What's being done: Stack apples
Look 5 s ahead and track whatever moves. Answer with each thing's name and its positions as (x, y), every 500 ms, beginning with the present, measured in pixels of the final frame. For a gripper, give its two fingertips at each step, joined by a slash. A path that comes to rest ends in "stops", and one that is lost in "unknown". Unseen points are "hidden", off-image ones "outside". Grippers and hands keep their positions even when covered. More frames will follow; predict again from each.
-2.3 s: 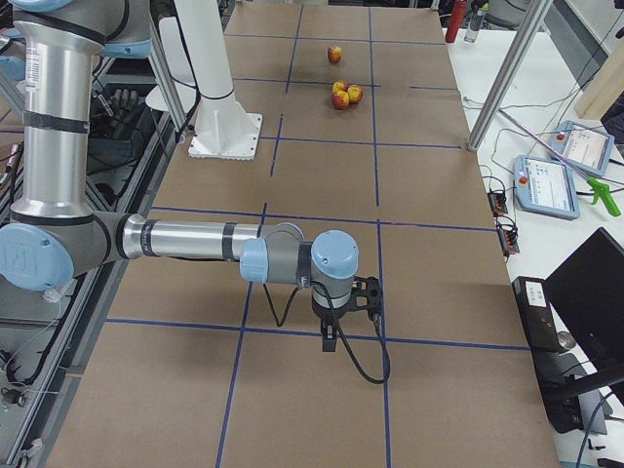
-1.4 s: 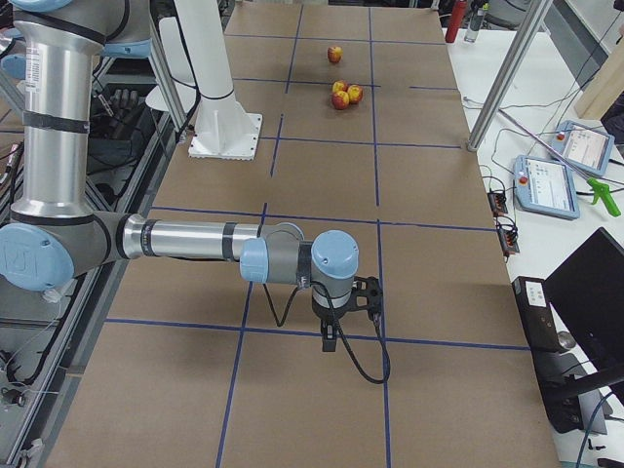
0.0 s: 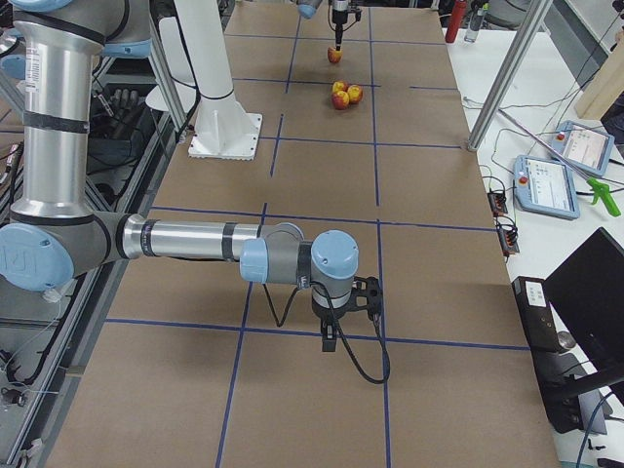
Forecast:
red-yellow apple: (334, 55) (334, 55) (334, 55) (340, 58) (345, 62) (347, 66) (345, 73) (343, 80) stops
robot's left gripper: (340, 48)/(339, 55) (337, 52)/(337, 60) (336, 54)/(336, 62) (337, 55)/(336, 61) (349, 57)/(349, 62) (348, 72)/(349, 79) (346, 80)/(347, 87) stops

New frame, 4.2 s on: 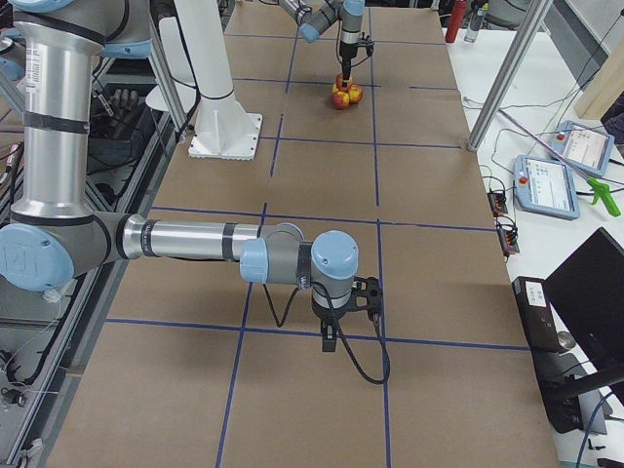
robot's left gripper: (345, 83)/(345, 90) (346, 83)/(346, 90) (346, 83)/(346, 90) (346, 81)/(346, 90) (347, 77)/(347, 86) (362, 49)/(363, 57) (370, 15)/(366, 24) outside/(367, 1) outside/(357, 1) outside outside/(347, 0)

